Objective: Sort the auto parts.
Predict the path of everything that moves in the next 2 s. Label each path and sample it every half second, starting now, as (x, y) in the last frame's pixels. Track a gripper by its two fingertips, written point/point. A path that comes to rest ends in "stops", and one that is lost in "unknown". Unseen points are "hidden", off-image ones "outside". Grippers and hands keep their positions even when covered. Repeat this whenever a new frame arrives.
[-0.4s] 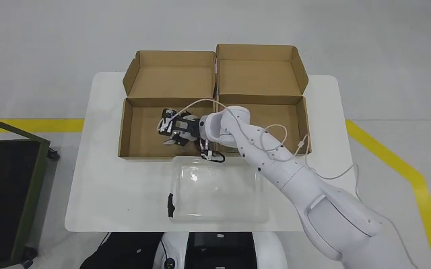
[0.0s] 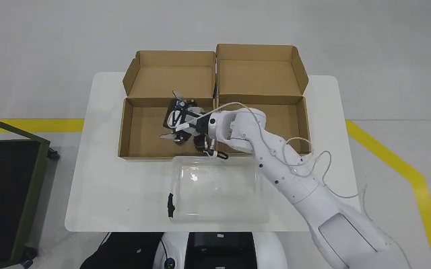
robot's right gripper: (162, 139)/(175, 95) (197, 134)/(219, 88) (245, 130)/(280, 90) (273, 148)/(314, 118) (291, 166)/(335, 143)

